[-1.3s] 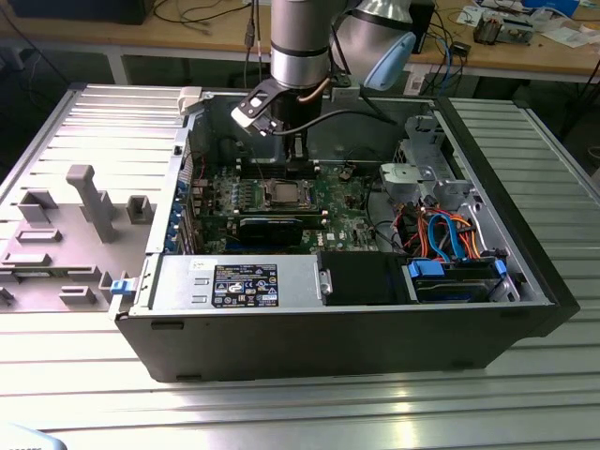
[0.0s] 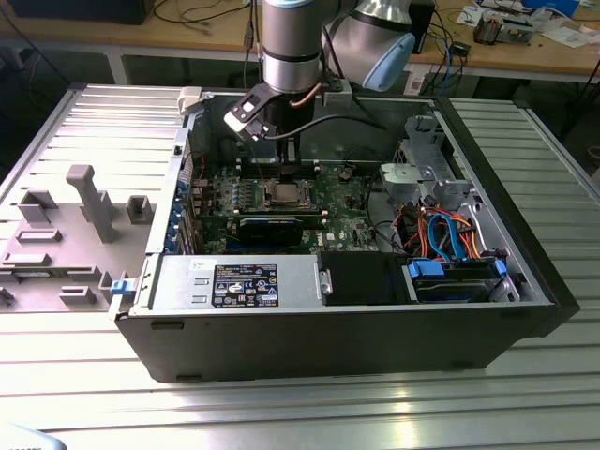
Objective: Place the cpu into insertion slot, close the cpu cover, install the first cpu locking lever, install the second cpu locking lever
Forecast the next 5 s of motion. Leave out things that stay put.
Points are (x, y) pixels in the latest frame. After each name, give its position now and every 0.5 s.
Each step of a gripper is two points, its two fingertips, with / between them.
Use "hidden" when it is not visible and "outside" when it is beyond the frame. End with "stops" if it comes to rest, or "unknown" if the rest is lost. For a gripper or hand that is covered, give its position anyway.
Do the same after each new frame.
gripper: (285, 182)/(285, 181) (283, 183)/(283, 183) (281, 184)/(281, 184) (279, 185)/(279, 185) (277, 187)/(277, 187) (276, 190)/(276, 190) (276, 191)/(276, 191) (278, 191)/(278, 190) (284, 190)/(284, 190) stops

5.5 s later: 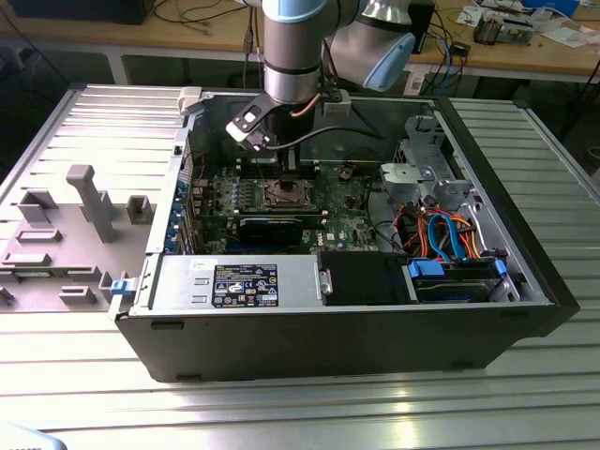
gripper: (286, 188)/(286, 188) (286, 188)/(286, 187) (287, 187)/(287, 187) (287, 187)/(287, 186) (288, 184)/(288, 184) (288, 181)/(288, 180) (288, 175)/(288, 175) (289, 172)/(289, 172) stops

